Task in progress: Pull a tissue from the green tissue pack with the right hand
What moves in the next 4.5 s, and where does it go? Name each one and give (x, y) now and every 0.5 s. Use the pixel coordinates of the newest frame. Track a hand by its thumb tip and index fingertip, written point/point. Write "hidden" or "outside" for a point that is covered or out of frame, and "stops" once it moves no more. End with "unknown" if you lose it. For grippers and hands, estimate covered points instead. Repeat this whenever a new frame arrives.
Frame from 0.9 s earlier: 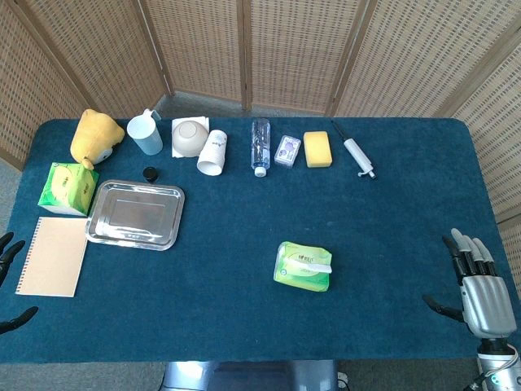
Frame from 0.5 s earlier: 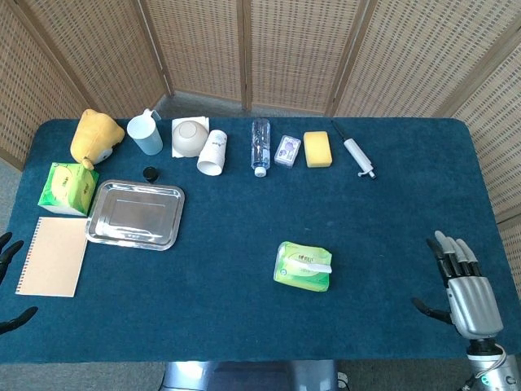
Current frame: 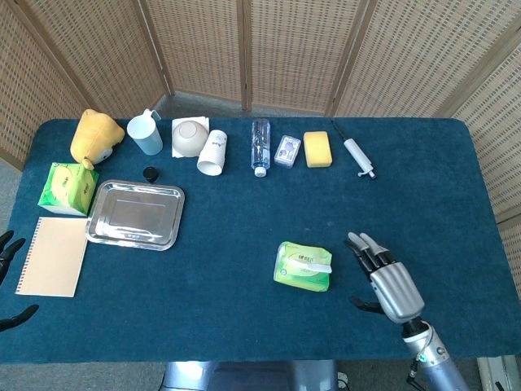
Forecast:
white tissue: (308, 265) (308, 265) (308, 264) (306, 261) (292, 252) (254, 261) (230, 285) (227, 272) (226, 266) (225, 266)
left robot hand: (37, 306)/(24, 240) (38, 306)/(25, 240) (39, 305)/(27, 239) (39, 305)/(26, 239) (40, 306)/(28, 240) (41, 306)/(30, 240) (40, 306)/(28, 240) (41, 307)/(30, 241) (45, 308)/(35, 242) (48, 310)/(40, 244)
right robot hand: (352, 299)/(345, 242) (329, 287)/(322, 245) (314, 273)/(309, 252) (310, 262)/(309, 254) (300, 254)/(300, 246) (266, 268)/(264, 261) (246, 289)/(239, 277) (275, 299)/(251, 256) (340, 289)/(329, 236) (391, 290)/(395, 233)

